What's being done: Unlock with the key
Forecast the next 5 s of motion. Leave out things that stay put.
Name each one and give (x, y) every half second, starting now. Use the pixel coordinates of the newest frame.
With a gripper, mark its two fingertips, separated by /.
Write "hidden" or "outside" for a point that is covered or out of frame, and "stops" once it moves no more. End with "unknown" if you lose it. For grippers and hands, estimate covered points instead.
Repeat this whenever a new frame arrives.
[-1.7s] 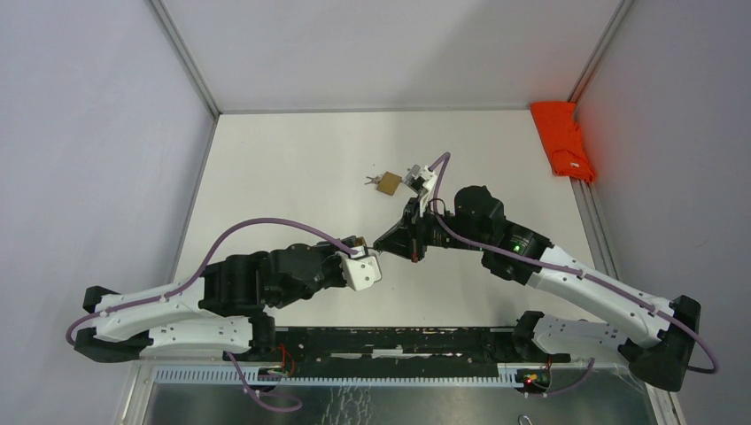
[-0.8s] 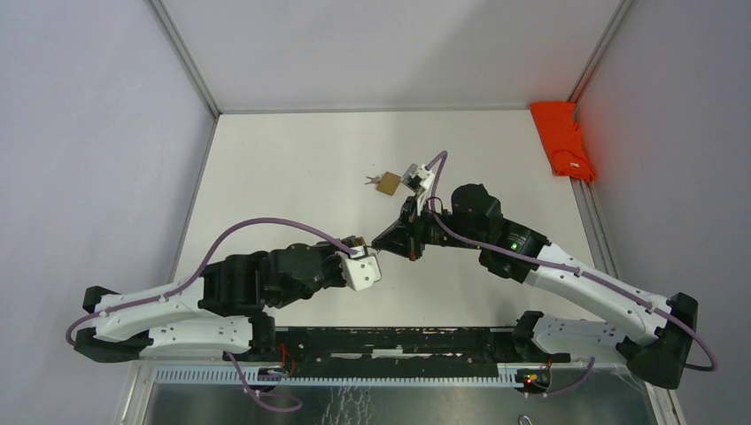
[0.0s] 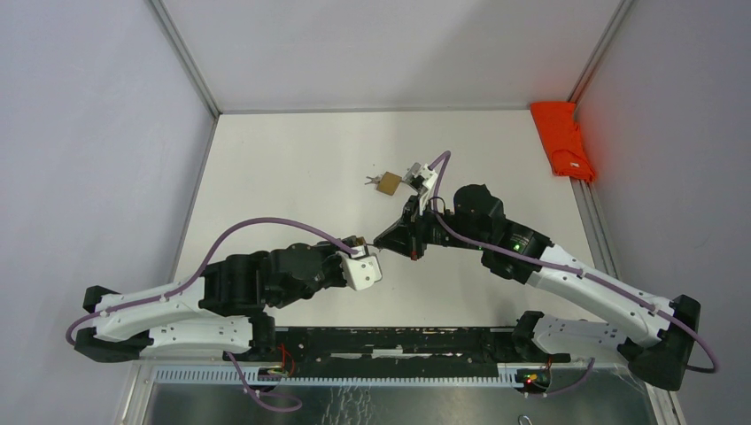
small brass padlock: (359, 244) (359, 244) (359, 244) (357, 244) (357, 244) (357, 245) (358, 246) (357, 240) (350, 232) (313, 217) (286, 208)
small silver key: (373, 245) (373, 246) (371, 247) (370, 247) (368, 246) (366, 245) (364, 244) (372, 250) (367, 270) hidden hidden
robot's left gripper: (357, 242)/(361, 252) (357, 242)/(361, 252) (357, 242)/(361, 252) (357, 243)/(360, 253) (355, 245)/(358, 255) (355, 245)/(358, 255) (360, 245)/(363, 255) (355, 232)/(360, 243) (349, 224)/(356, 233) (302, 203)/(312, 208) (285, 205)/(296, 210)
robot's right gripper: (375, 241)/(375, 241) (374, 242)/(374, 242) (373, 242)/(373, 242) (371, 243)/(371, 243) (368, 244)/(368, 244) (367, 243)/(367, 243) (364, 239)/(364, 239) (373, 246)/(373, 246) (382, 239)/(384, 237) (382, 275)/(391, 267) (361, 275)/(368, 266)

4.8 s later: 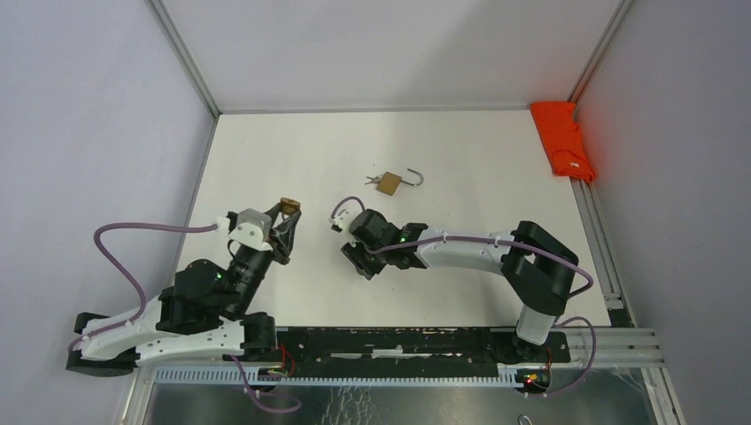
small brass padlock: (289, 208) (282, 208) (280, 209) (294, 211) (319, 219) (338, 233) (345, 228) (349, 220) (387, 242) (383, 239) (372, 237)
small silver key: hidden hidden hidden (358, 237) (361, 240) (378, 257) (377, 255) (380, 238) (434, 199) (444, 198) (435, 201)
robot's left gripper: (289, 205)/(300, 209) (282, 206)/(292, 210) (280, 206)/(290, 210) (295, 208)/(305, 212) (321, 217)/(330, 223) (340, 225)/(347, 234) (354, 242)/(358, 255) (360, 215)/(368, 223) (376, 225)/(382, 230) (382, 237)/(385, 242) (368, 233)/(371, 239)
robot's right gripper: (360, 270)/(367, 261) (362, 273)/(369, 265) (366, 268)/(366, 268) (364, 244)/(364, 244) (364, 249)/(364, 249) (383, 259)/(383, 259) (386, 262)/(386, 262) (378, 235)/(378, 235) (447, 191)/(447, 191) (446, 201)/(446, 201) (435, 204)/(435, 204)

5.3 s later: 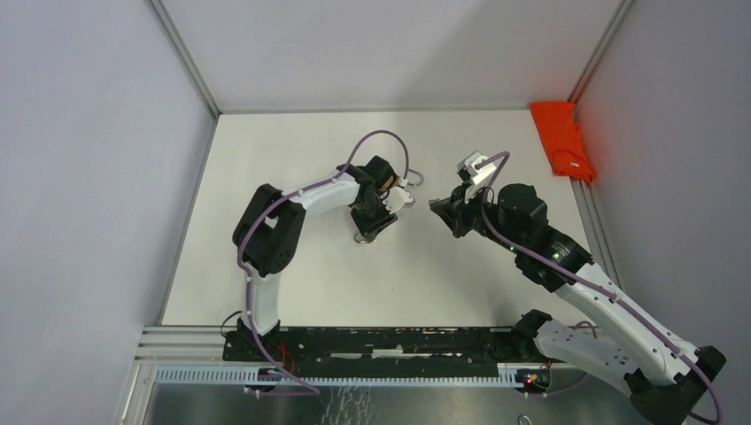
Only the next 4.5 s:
small silver key: (429, 203) (427, 208) (413, 220) (417, 259) (423, 269) (419, 248) (413, 225) hidden hidden hidden
robot's left gripper: (365, 230)/(371, 241) (359, 214)/(369, 229) (388, 163)/(399, 187) (403, 204)/(397, 234) (406, 201)/(395, 239) (416, 161)/(430, 181) (408, 172)/(420, 191) (409, 206)/(414, 223) (401, 221)/(410, 232) (390, 236)/(401, 246)
robot's right gripper: (432, 205)/(432, 205) (432, 209)/(432, 209) (412, 224)/(412, 224) (417, 260)/(417, 260) (434, 277)/(434, 277) (414, 237)/(414, 237) (416, 232)/(416, 232) (409, 249)/(409, 249) (403, 250)/(403, 250) (399, 248)/(399, 248)

